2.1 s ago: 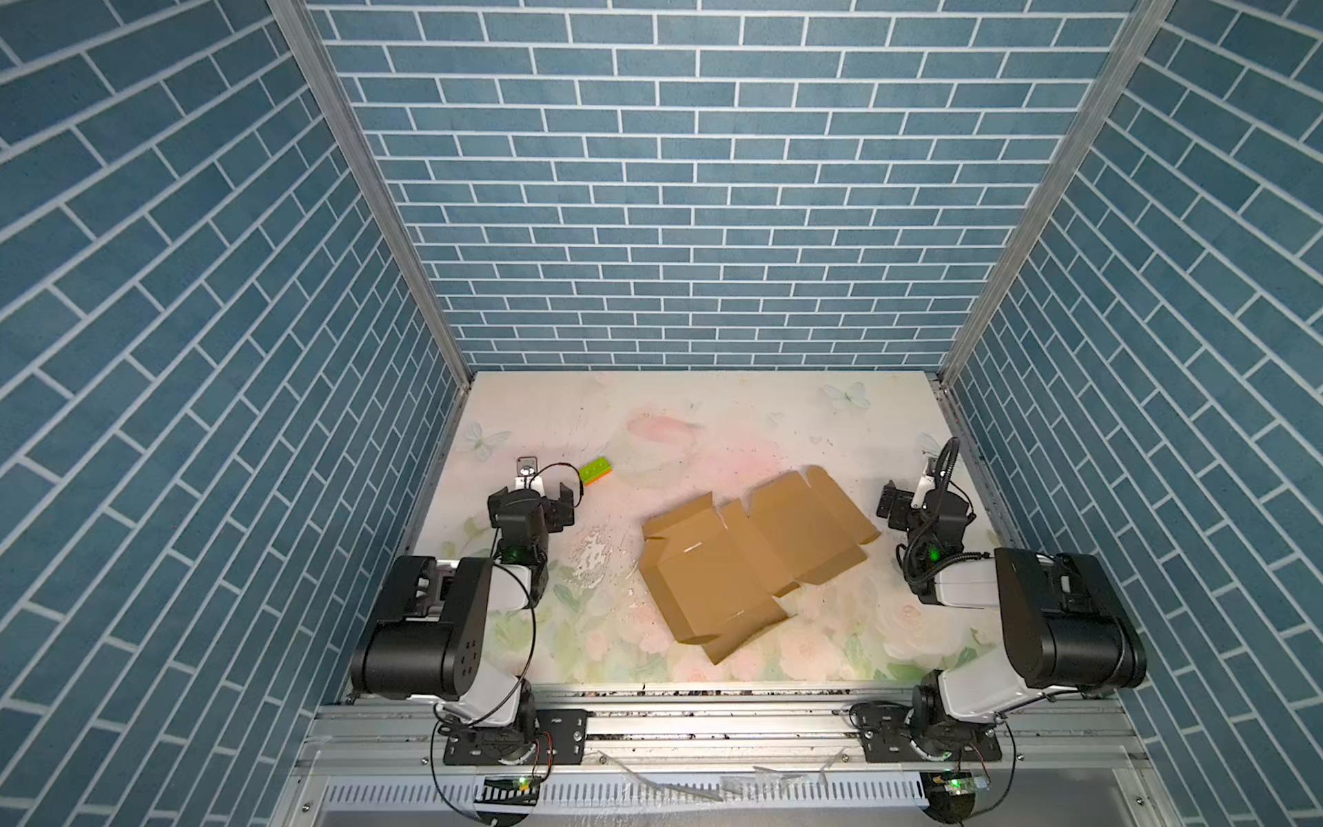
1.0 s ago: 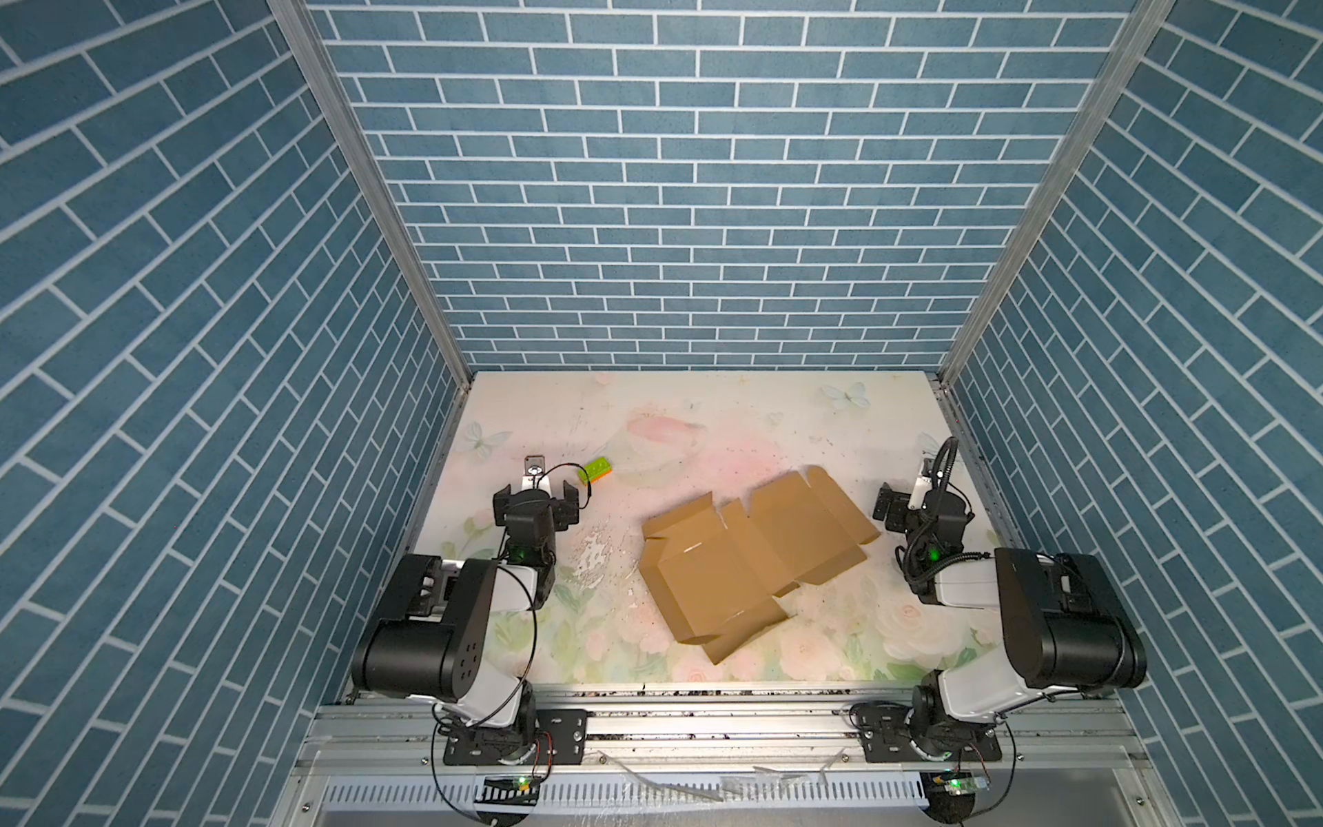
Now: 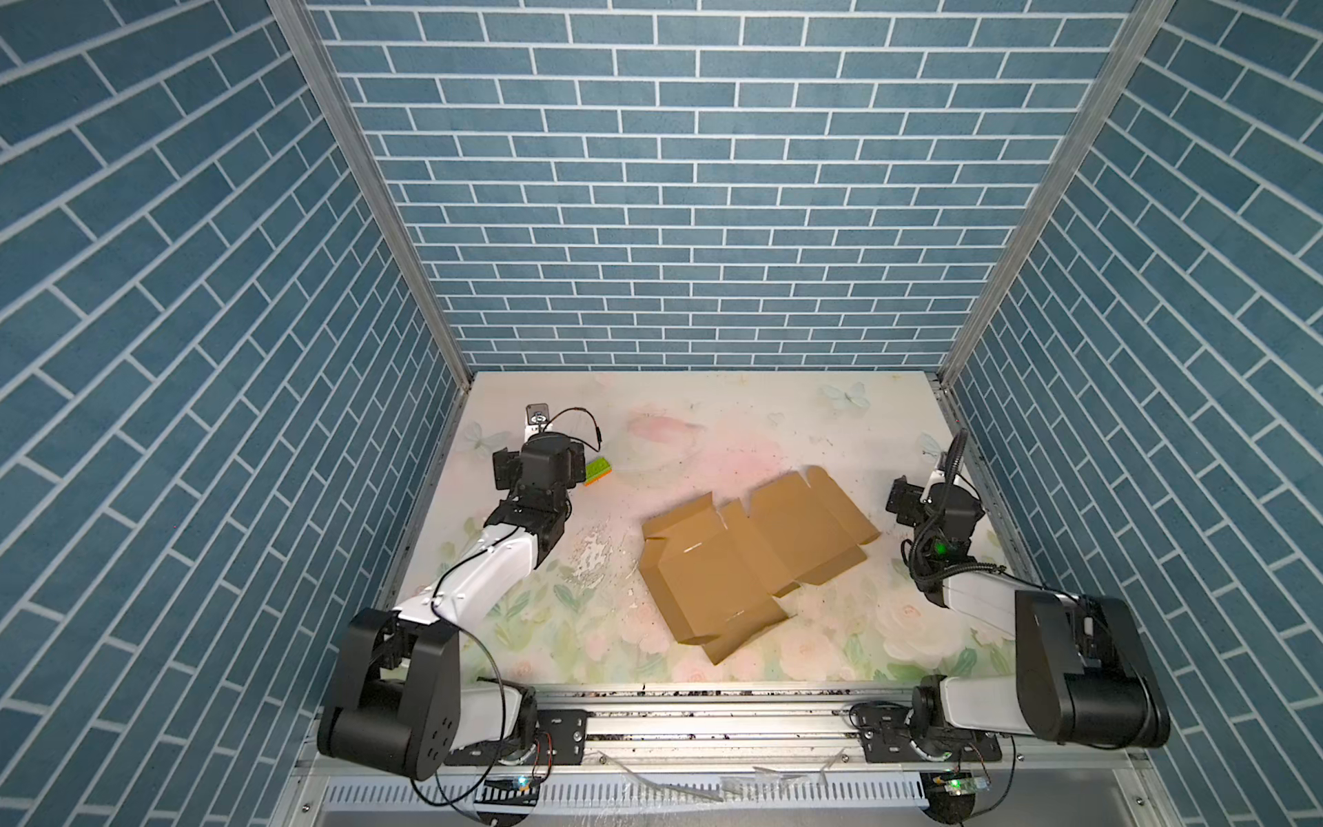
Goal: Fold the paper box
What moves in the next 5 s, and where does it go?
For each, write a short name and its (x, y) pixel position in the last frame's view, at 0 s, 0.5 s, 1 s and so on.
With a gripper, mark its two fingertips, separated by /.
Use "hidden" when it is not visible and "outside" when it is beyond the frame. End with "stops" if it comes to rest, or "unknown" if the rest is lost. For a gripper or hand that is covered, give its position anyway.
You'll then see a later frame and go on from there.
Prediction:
robot's left gripper: (509, 451)/(564, 445) (558, 434)/(615, 433) (591, 528)/(643, 525) (618, 594)/(653, 580) (650, 590)/(673, 578) (666, 557)/(669, 556) (663, 527)/(665, 527) (676, 518)/(677, 518) (678, 512)/(679, 512) (680, 508)/(681, 509) (666, 492)/(694, 492)
robot's right gripper: (904, 480)/(956, 493) (863, 440)/(904, 449) (806, 477)/(840, 481) (800, 477)/(832, 480) (801, 473)/(833, 477) (803, 469)/(835, 473) (761, 464)/(787, 451) (740, 472)/(757, 450) (732, 480)/(742, 462) (730, 478)/(733, 471) (735, 471)/(735, 471)

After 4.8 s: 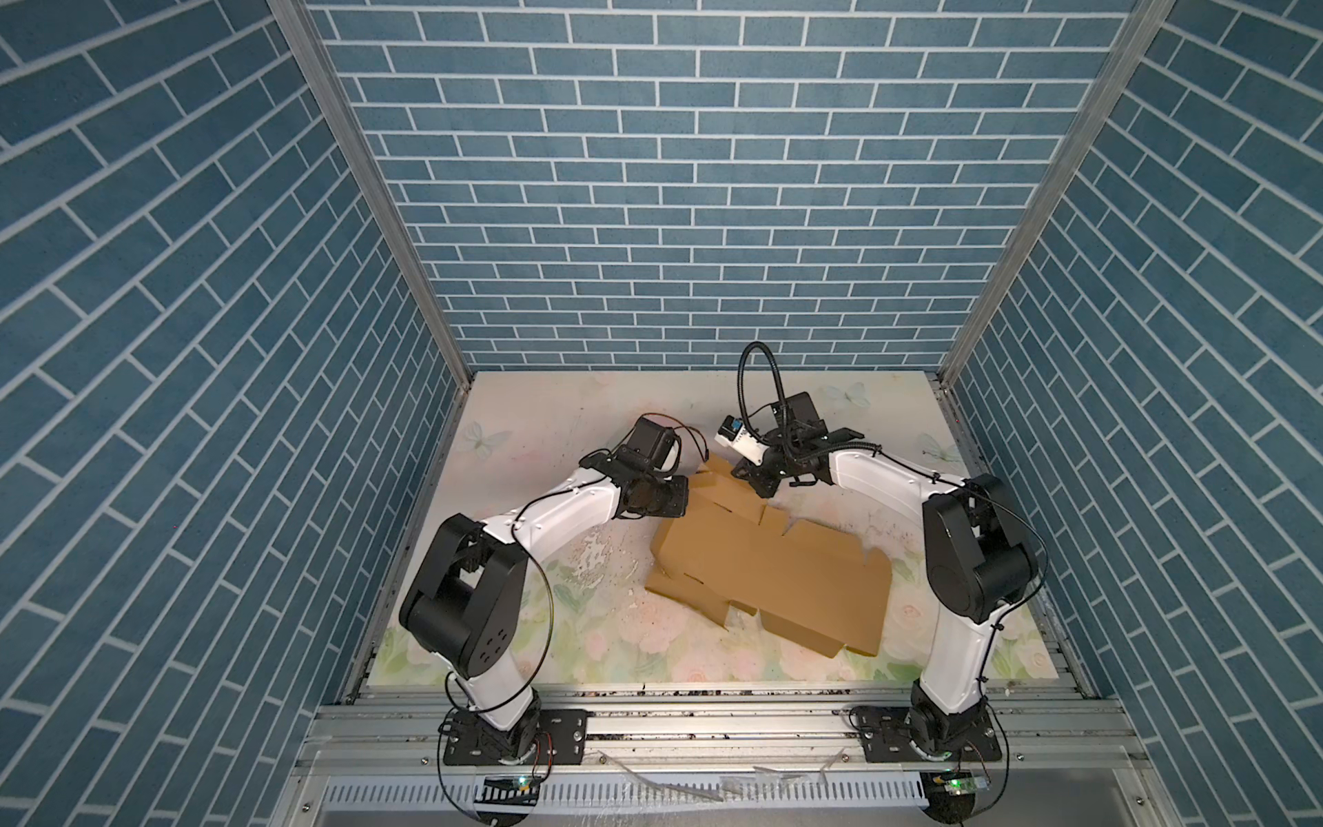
brown cardboard box: (763, 564) (759, 550) (748, 538) (735, 535) (730, 530) (725, 529) (727, 533) (731, 527) (738, 526) stops
robot's left gripper: (675, 503)/(686, 503) (643, 475)/(677, 472) (619, 473)/(658, 467) (634, 481)/(670, 479) (659, 468)/(692, 473) (670, 465)/(680, 467) (673, 469)/(674, 470) (681, 458)/(682, 459) (696, 456)/(697, 456) stops
robot's right gripper: (733, 474)/(733, 474) (748, 460)/(749, 460) (791, 458)/(791, 458) (814, 485)/(814, 485) (811, 480)/(812, 481) (807, 480)/(808, 480) (807, 482)/(807, 482) (795, 429)/(820, 424) (775, 438)/(793, 427) (782, 436)/(799, 421) (783, 449)/(793, 439)

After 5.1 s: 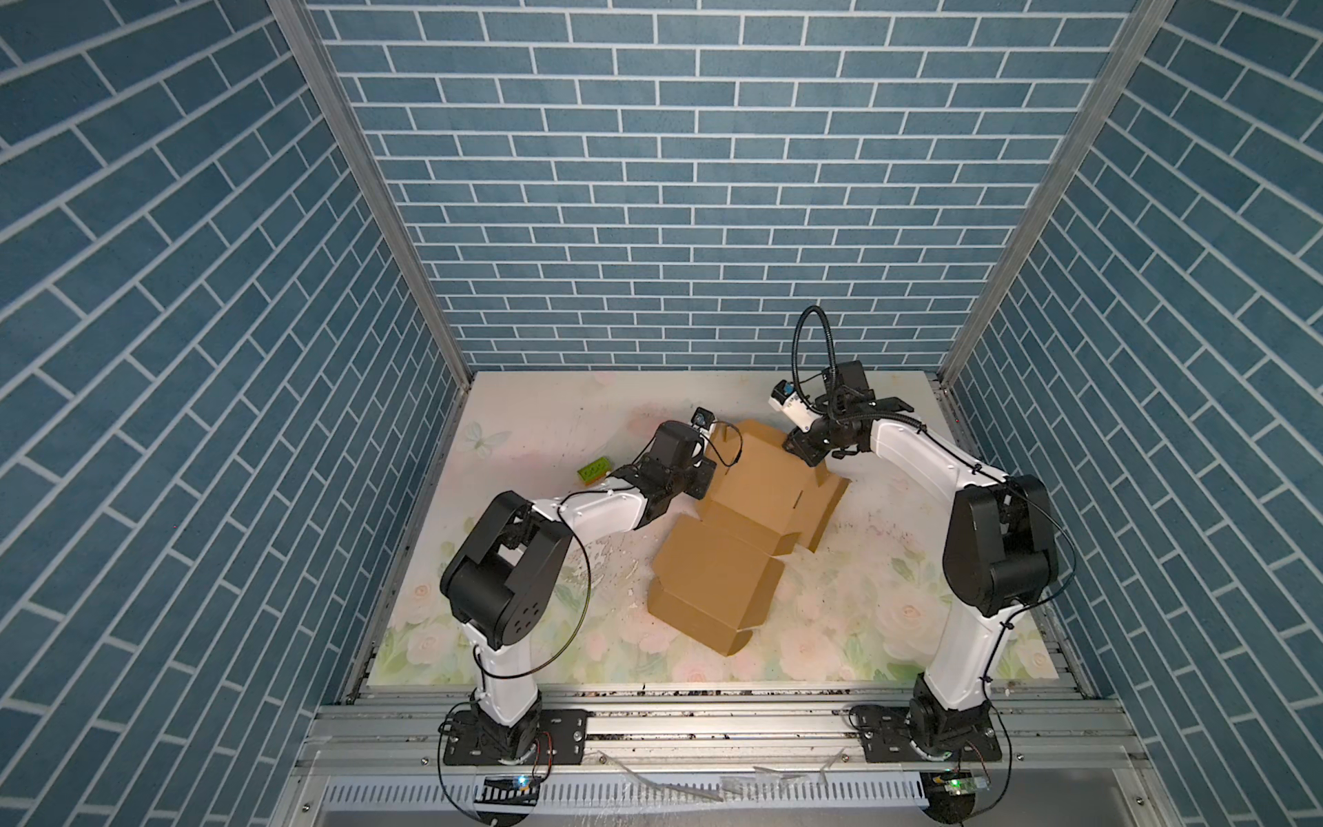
brown cardboard box: (740, 533) (720, 531) (716, 531) (714, 529) (713, 537) (705, 544) (706, 544) (706, 544) (707, 544) (708, 548) (709, 557)
robot's left gripper: (702, 459)/(703, 459) (702, 458)/(703, 459) (698, 461)/(701, 463) (661, 458)/(688, 465) (633, 495)/(660, 496) (606, 490)/(634, 487) (636, 486)/(661, 488) (656, 477)/(667, 479) (665, 475)/(668, 476) (669, 489)/(671, 489) (674, 503)/(678, 504)
robot's right gripper: (784, 448)/(791, 440) (778, 454)/(778, 454) (777, 456)/(777, 456) (773, 451)/(773, 450) (763, 456)/(763, 456) (748, 456)/(749, 455) (748, 455)/(749, 454) (748, 455)/(748, 454) (748, 452)/(748, 452) (746, 453)/(746, 453) (741, 462)/(741, 462)

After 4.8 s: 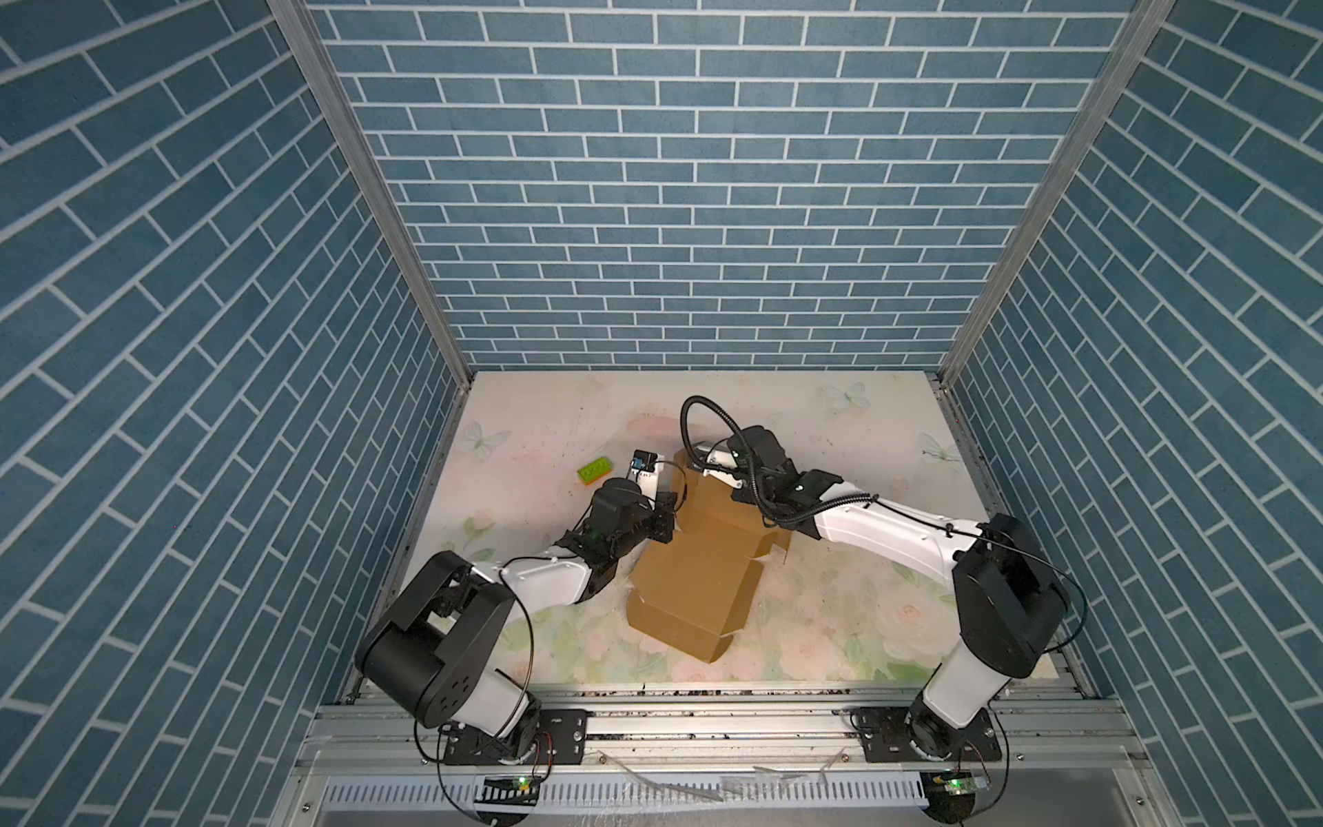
robot's left gripper: (675, 496)/(677, 497) (671, 512)/(678, 514) (663, 510)/(683, 517) (627, 497)/(648, 502) (623, 507)/(647, 508) (643, 502)/(665, 506) (650, 506)/(670, 512) (657, 507)/(679, 515) (658, 514)/(681, 523) (657, 513)/(681, 523) (668, 504)/(682, 510)
robot's right gripper: (744, 457)/(744, 456) (736, 469)/(736, 469) (734, 479)/(734, 478) (733, 478)/(733, 478) (731, 479)/(732, 478) (731, 480)/(731, 479) (730, 479)/(730, 479) stops

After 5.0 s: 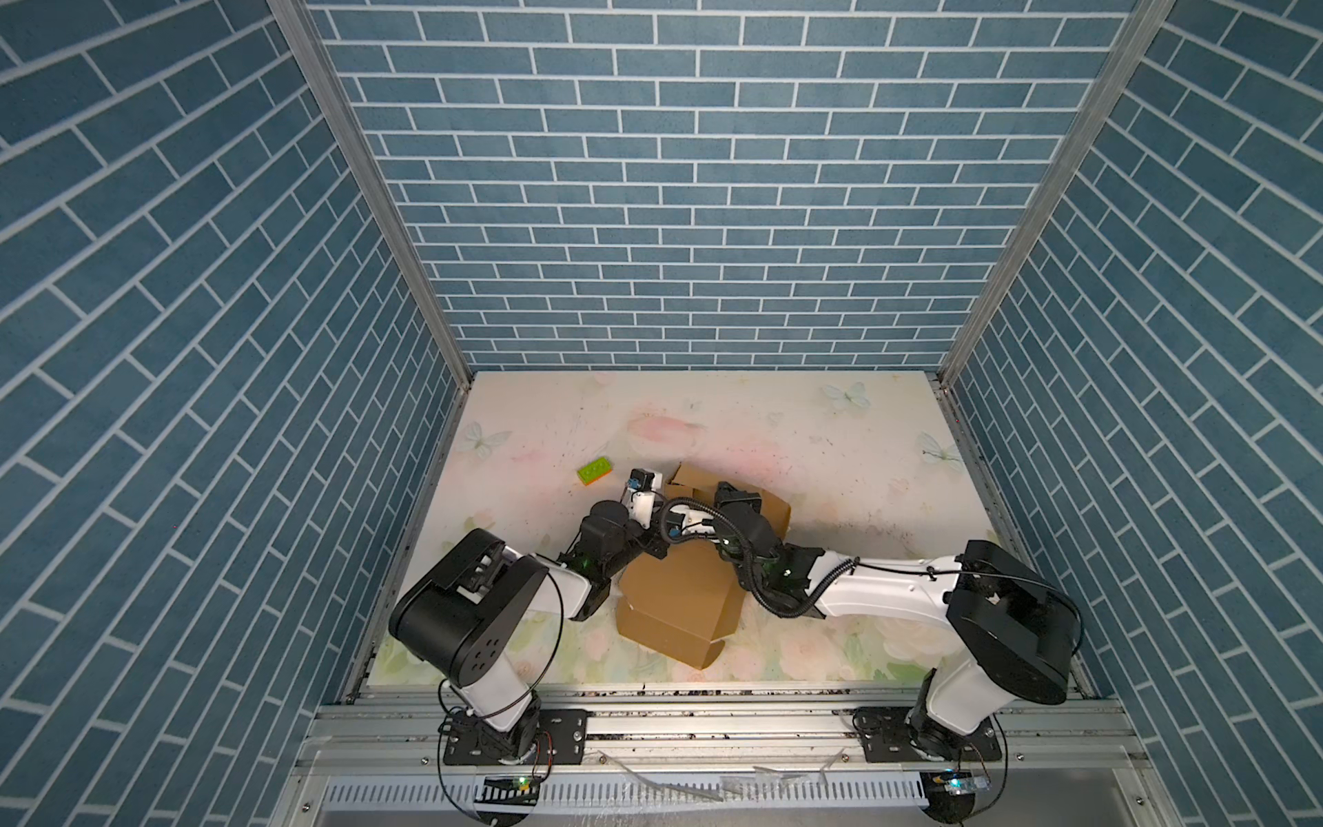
robot's left gripper: (668, 504)/(682, 510) (670, 504)/(680, 508) (672, 498)/(678, 501) (660, 495)/(663, 495) (649, 490)/(653, 490) stops
robot's right gripper: (722, 486)/(722, 486) (722, 486)/(722, 486) (721, 486)/(721, 486) (719, 498)/(723, 480) (763, 462)/(787, 444) (779, 483)/(795, 476) (745, 476)/(756, 472) (723, 476)/(732, 476) (708, 474)/(718, 475) (730, 514)/(749, 513) (724, 526)/(748, 532)

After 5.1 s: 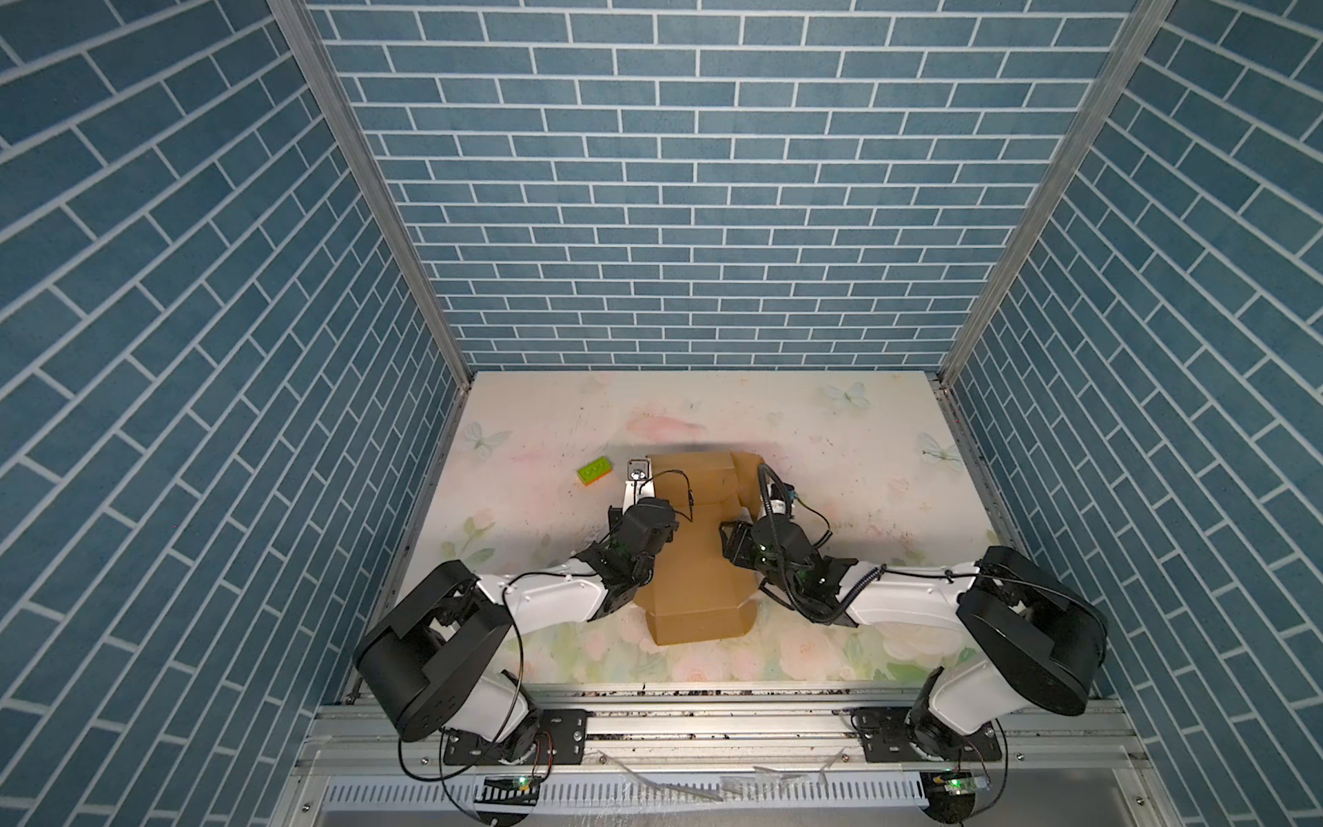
robot's right gripper: (722, 526)/(746, 532) (715, 504)/(739, 511) (702, 506)/(726, 509) (708, 508)/(734, 513) (708, 504)/(733, 516) (712, 512)/(733, 528) (714, 507)/(734, 521) (703, 507)/(726, 515) (692, 513)/(717, 516) (682, 522)/(707, 520) (673, 528)/(698, 522)

